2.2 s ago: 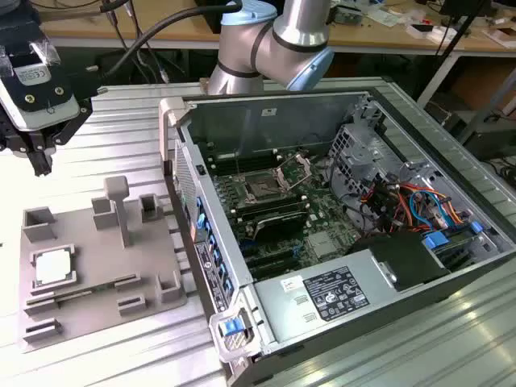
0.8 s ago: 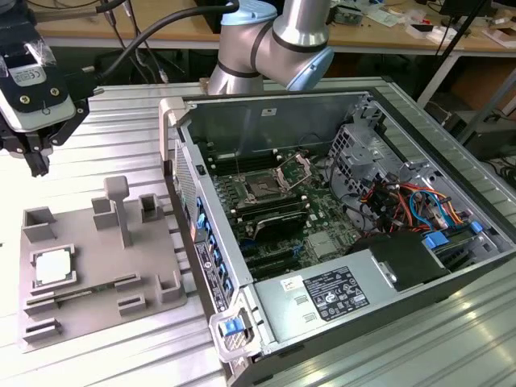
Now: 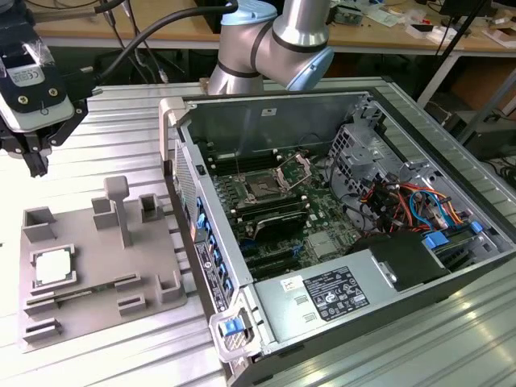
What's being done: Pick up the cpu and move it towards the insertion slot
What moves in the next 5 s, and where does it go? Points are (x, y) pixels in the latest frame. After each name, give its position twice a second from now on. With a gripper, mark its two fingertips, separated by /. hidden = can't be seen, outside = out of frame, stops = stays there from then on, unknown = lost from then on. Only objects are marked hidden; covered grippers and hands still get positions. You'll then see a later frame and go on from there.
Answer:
gripper: (39, 168)/(39, 168) (38, 168)/(38, 168) (37, 169)/(37, 169) (37, 169)/(36, 169) (35, 169)/(34, 169) (33, 171)/(33, 171) (33, 172)/(33, 172) (33, 173)/(33, 173) (33, 175)/(32, 175) stops

